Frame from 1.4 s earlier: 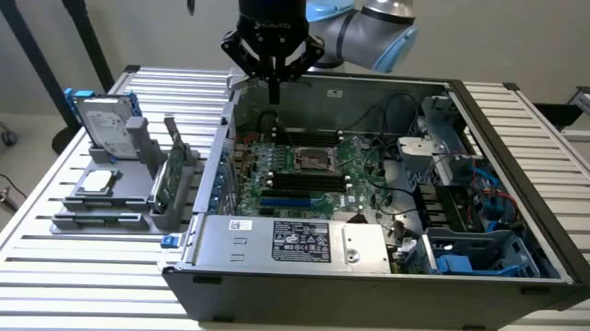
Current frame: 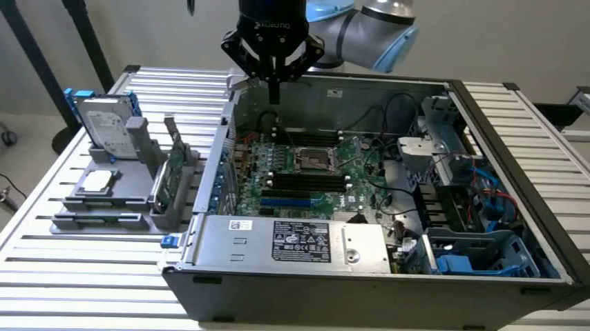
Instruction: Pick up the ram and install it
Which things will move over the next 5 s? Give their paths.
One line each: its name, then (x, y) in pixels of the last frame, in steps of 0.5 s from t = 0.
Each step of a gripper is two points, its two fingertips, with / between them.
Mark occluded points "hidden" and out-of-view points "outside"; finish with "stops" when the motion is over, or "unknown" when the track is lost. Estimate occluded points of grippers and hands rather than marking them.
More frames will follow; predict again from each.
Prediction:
gripper: (273, 101)/(272, 101) (259, 102)/(259, 102) (243, 105)/(242, 105) (226, 107)/(226, 107) (209, 110)/(209, 110) (193, 112)/(192, 112) (176, 114)/(175, 114) (159, 117)/(159, 117) (143, 121)/(143, 121) (128, 125)/(127, 125) (112, 130)/(112, 130)

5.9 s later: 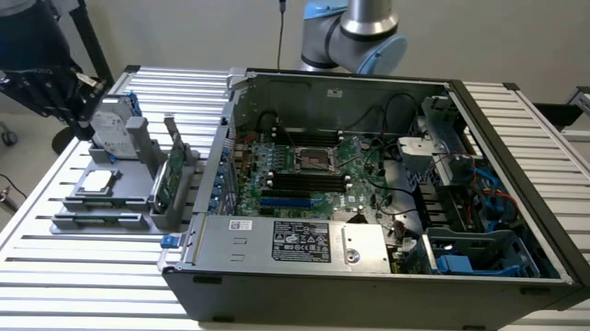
gripper: (85, 137)/(85, 137) (73, 141)/(72, 141) (67, 145)/(67, 145) (62, 155)/(62, 155) (61, 161)/(60, 161) (62, 164)/(61, 164) stops

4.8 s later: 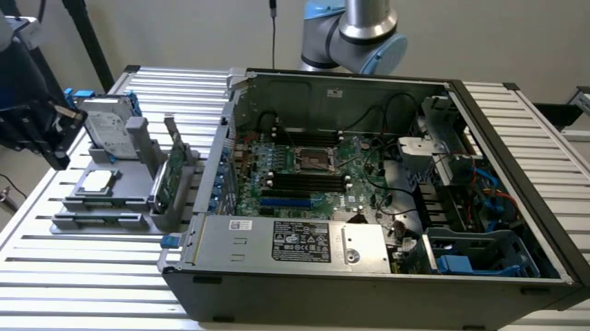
gripper: (62, 166)/(61, 166) (62, 168)/(61, 168) (62, 169)/(61, 169) (62, 170)/(61, 170) (62, 171)/(61, 171) (62, 172)/(61, 172) (62, 174)/(61, 174) (62, 175)/(61, 175) stops

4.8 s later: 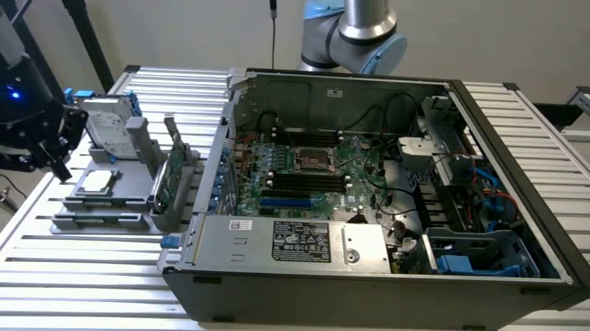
gripper: (62, 178)/(62, 178) (63, 179)/(62, 179) (63, 180)/(63, 180) (64, 181)/(63, 182) (66, 183)/(66, 183) (70, 184)/(70, 184) (72, 186)/(72, 186) stops

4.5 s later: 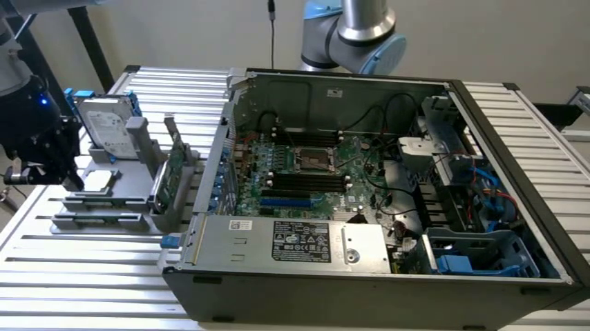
gripper: (75, 189)/(75, 190) (74, 190)/(74, 190) (74, 191)/(74, 191) (74, 191)/(74, 191) (74, 191)/(74, 191) (74, 191)/(74, 191) (78, 187)/(70, 198) (81, 188)/(70, 205) (83, 193)/(72, 210) (87, 196)/(73, 217) (91, 199)/(78, 221)

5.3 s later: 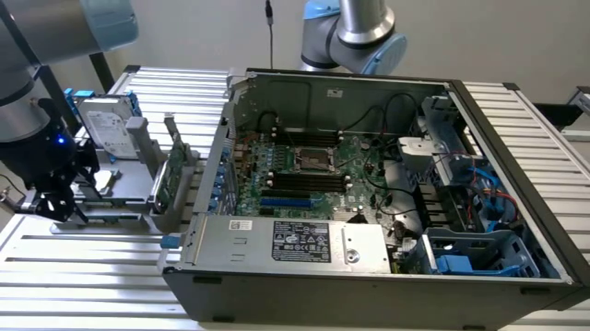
gripper: (93, 201)/(80, 222) (96, 201)/(84, 223) (97, 201)/(85, 223) (97, 202)/(86, 224) (100, 205)/(88, 227) (102, 208)/(91, 230) (102, 209)/(92, 231) (103, 208)/(93, 230) (103, 209)/(93, 230) (103, 209)/(94, 229) (101, 214)/(97, 224)

